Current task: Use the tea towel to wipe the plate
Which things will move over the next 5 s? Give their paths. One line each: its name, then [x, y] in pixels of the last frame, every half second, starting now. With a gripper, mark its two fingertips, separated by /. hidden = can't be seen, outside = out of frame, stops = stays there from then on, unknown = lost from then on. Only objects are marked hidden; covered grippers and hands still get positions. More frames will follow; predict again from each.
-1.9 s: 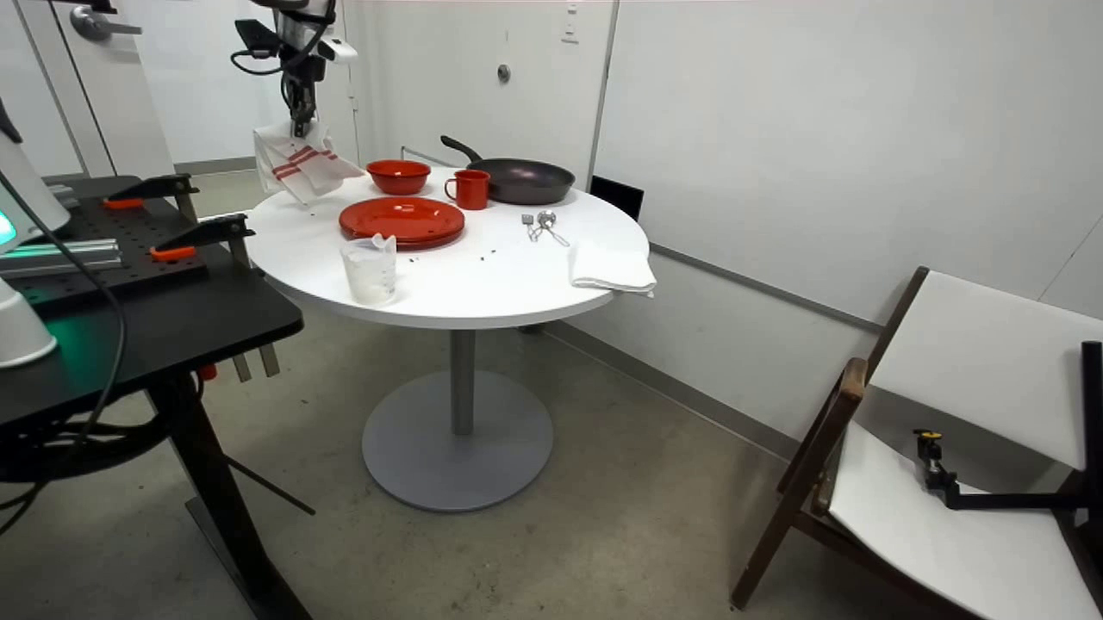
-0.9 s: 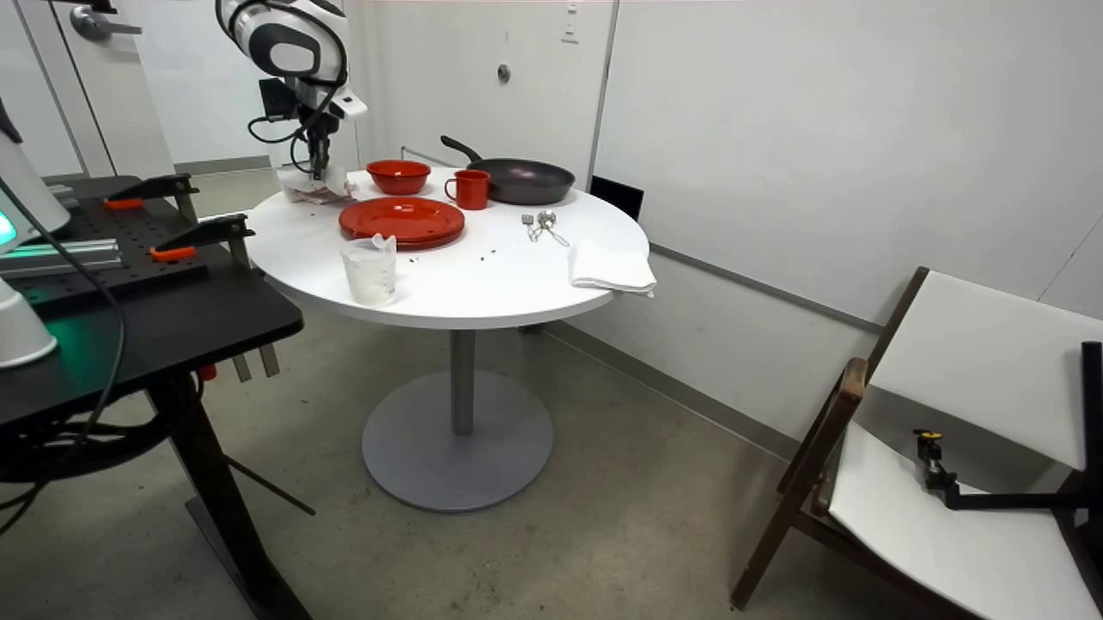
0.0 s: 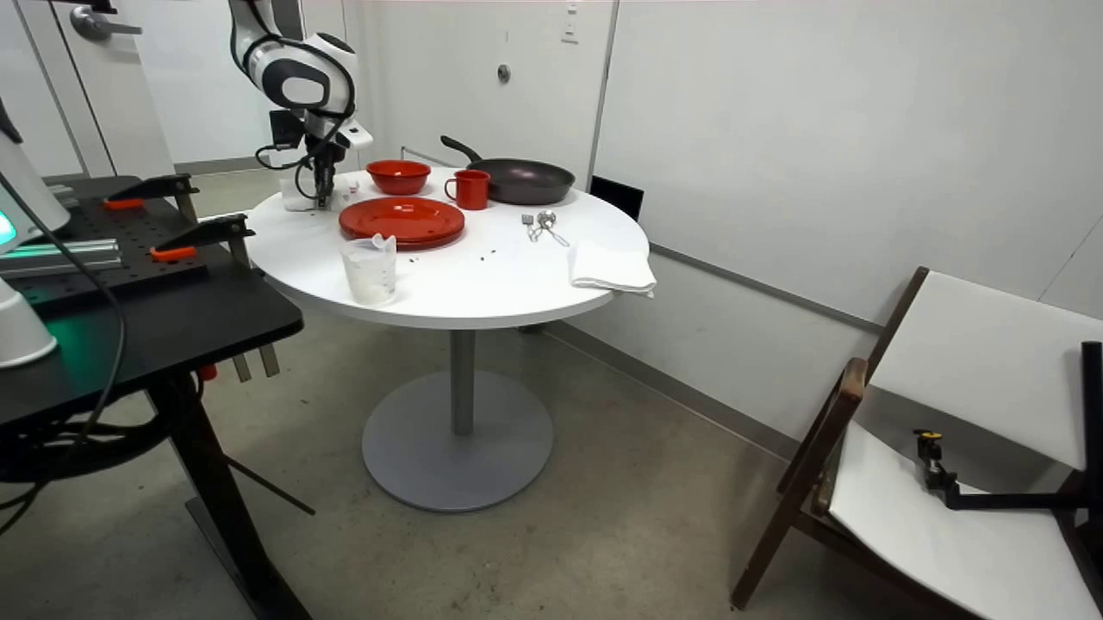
gripper: [322, 206]/[322, 204] [322, 210]/[318, 197] [318, 204]/[312, 186] [313, 179]/[305, 164] [304, 171]/[303, 157] [293, 172]/[304, 158] [306, 177]/[324, 164] [317, 179]/[338, 166] stops

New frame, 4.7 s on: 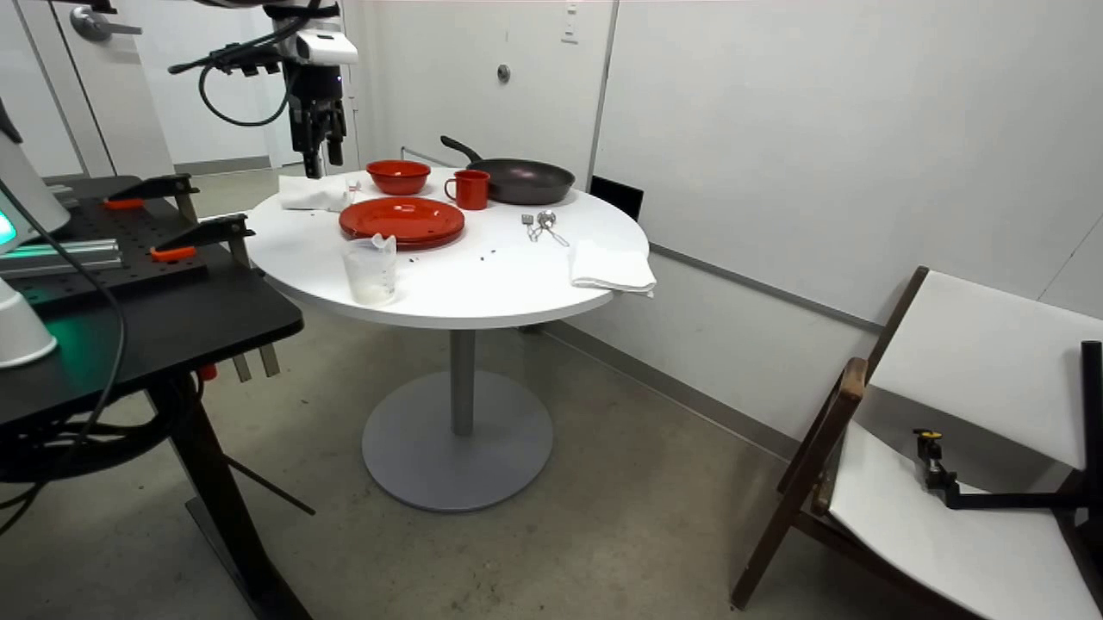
gripper: [318, 178]/[338, 166] [318, 178]/[338, 166] [320, 181]/[340, 169] [338, 196]/[360, 183] [361, 209]/[384, 197] [379, 213]/[407, 201] [375, 222]/[413, 212] [370, 228]/[416, 222] [366, 233]/[415, 229] [365, 246]/[415, 243] [366, 258]/[411, 256]

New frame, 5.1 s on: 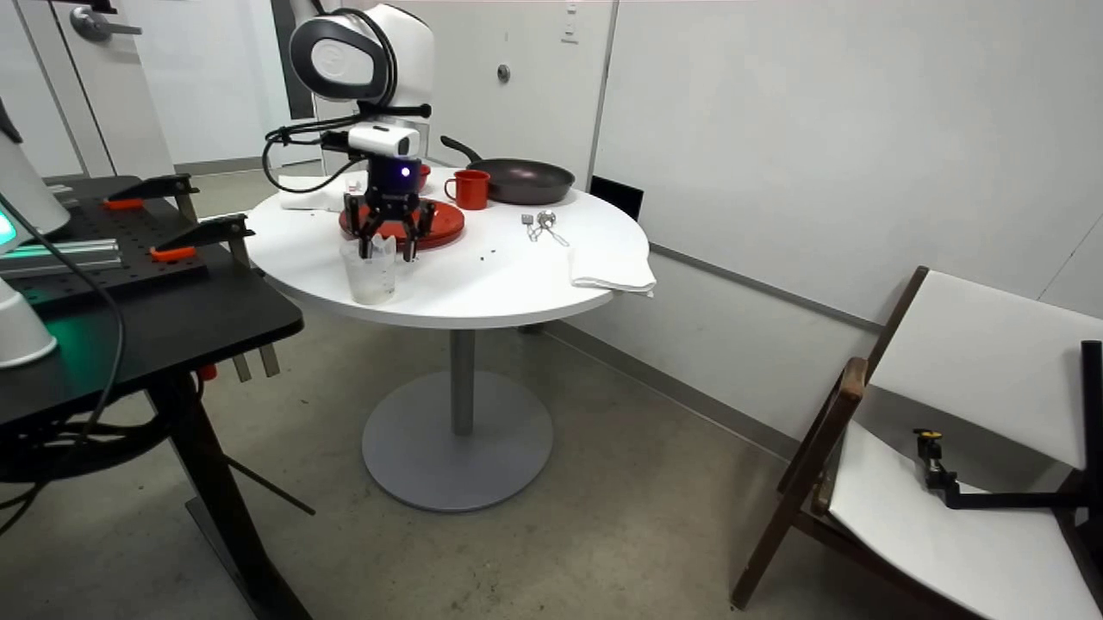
clear plastic cup: [370, 270] [364, 270] [371, 266] [385, 250] [389, 231] [394, 211] stops
gripper: [368, 261]/[408, 260] [384, 268]/[392, 267] [392, 264]/[394, 264] [404, 242]/[405, 242] [404, 221]/[405, 220] [408, 200]/[408, 200] [405, 197]/[405, 196] [396, 203]/[396, 203] stops

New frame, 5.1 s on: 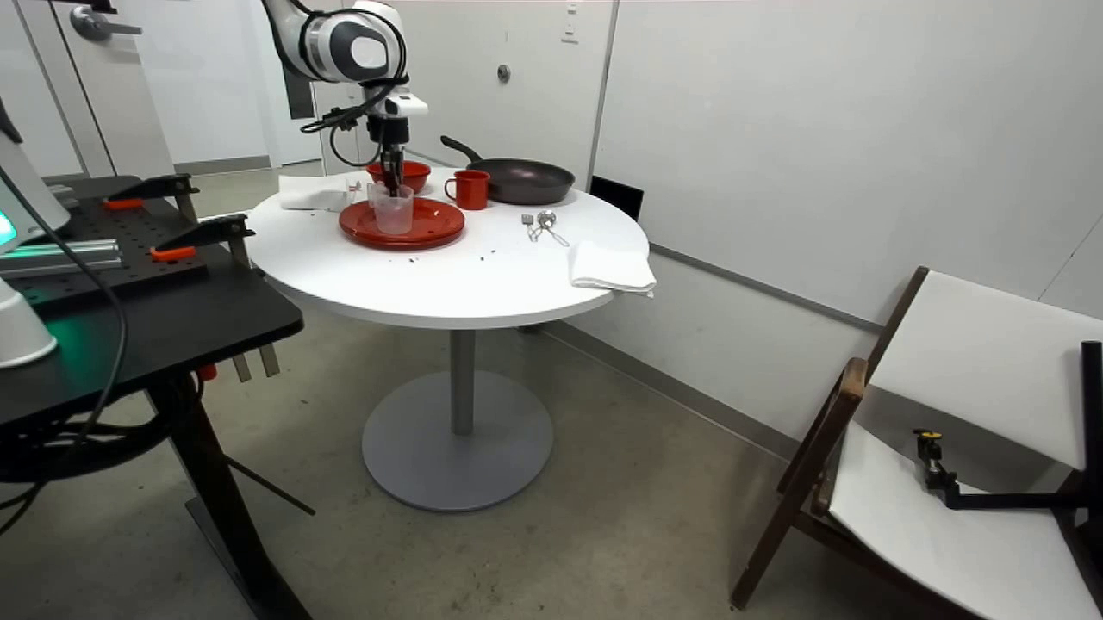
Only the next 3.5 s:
gripper: [396, 205]/[398, 202] [394, 206]/[398, 198] [398, 203]/[403, 193] [399, 176]/[404, 170] [408, 154]/[413, 151] [417, 164]/[421, 160] [411, 168]/[403, 162] [391, 158]/[376, 151]

